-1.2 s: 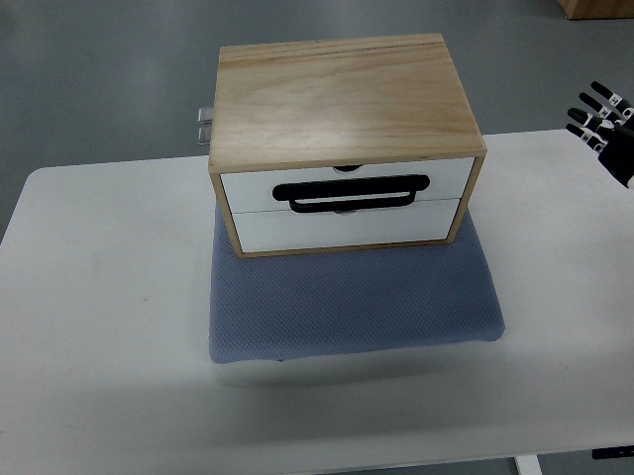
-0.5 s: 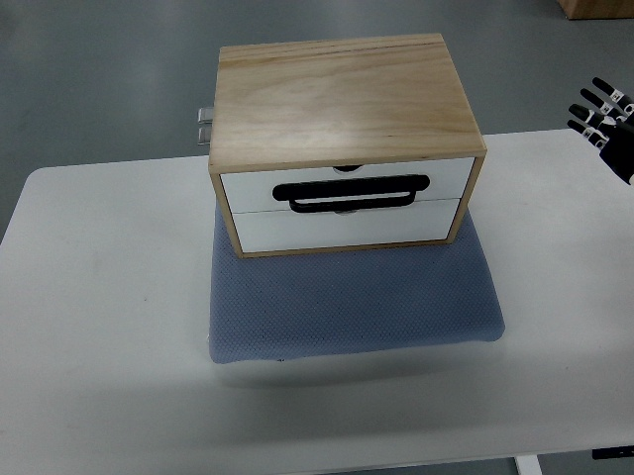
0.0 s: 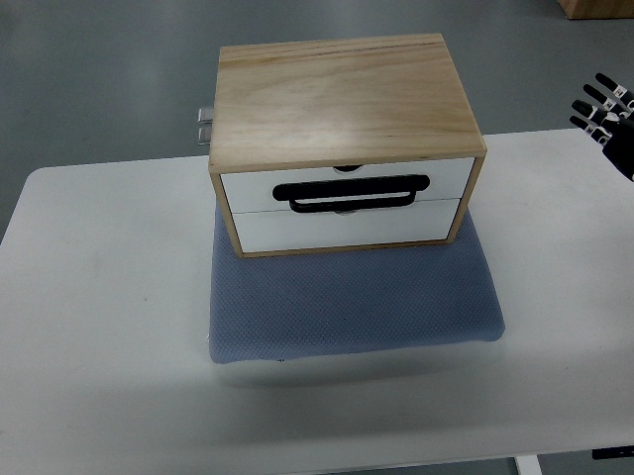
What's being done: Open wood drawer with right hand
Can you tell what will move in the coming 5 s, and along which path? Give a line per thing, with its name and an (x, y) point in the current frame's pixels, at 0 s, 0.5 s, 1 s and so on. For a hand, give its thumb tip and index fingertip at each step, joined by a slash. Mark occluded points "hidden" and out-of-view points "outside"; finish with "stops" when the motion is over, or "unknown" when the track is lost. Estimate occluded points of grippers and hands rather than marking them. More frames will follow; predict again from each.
white-fronted wooden drawer with black handle: (348, 185) (348, 185) (348, 185) (348, 185) (348, 185) (348, 185) (348, 185) (348, 185) (348, 185) (349, 193) (350, 207)
black and white robot hand: (574, 104)/(572, 119) (579, 95)/(575, 110) (584, 62)/(580, 45) (560, 39)/(538, 14) (472, 82)/(452, 45) (413, 136)/(391, 92) (382, 196)/(356, 147) (363, 238)/(343, 185) (365, 247)/(353, 195) (377, 262)/(363, 210) (389, 275)/(368, 225)

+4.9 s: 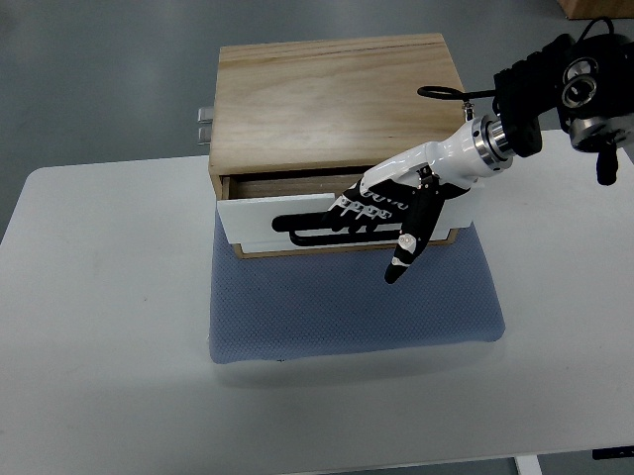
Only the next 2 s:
black and white robot hand: (388, 281)/(369, 231) (394, 252)/(366, 201) (399, 224)/(364, 171) outside outside

